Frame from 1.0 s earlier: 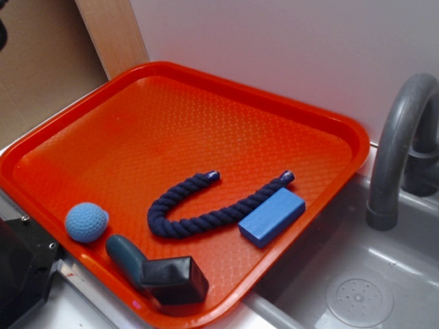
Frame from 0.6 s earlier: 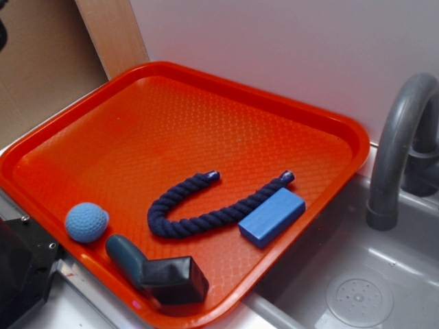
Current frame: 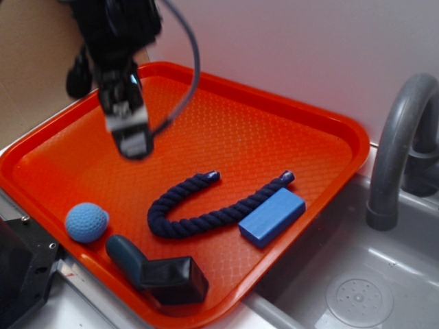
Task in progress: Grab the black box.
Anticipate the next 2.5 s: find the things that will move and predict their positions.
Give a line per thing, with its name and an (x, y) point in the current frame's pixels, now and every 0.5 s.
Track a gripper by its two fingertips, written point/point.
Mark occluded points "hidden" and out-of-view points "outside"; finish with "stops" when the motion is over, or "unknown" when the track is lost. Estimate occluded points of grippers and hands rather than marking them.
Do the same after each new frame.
black box: (174, 280) (174, 281) (174, 282) (174, 283) (135, 209) (85, 117)
robot's right gripper: (153, 111)/(153, 159) (166, 202)/(139, 272) (191, 258)/outside (181, 286)/outside (179, 276)/(164, 322) (100, 115)/(103, 145)

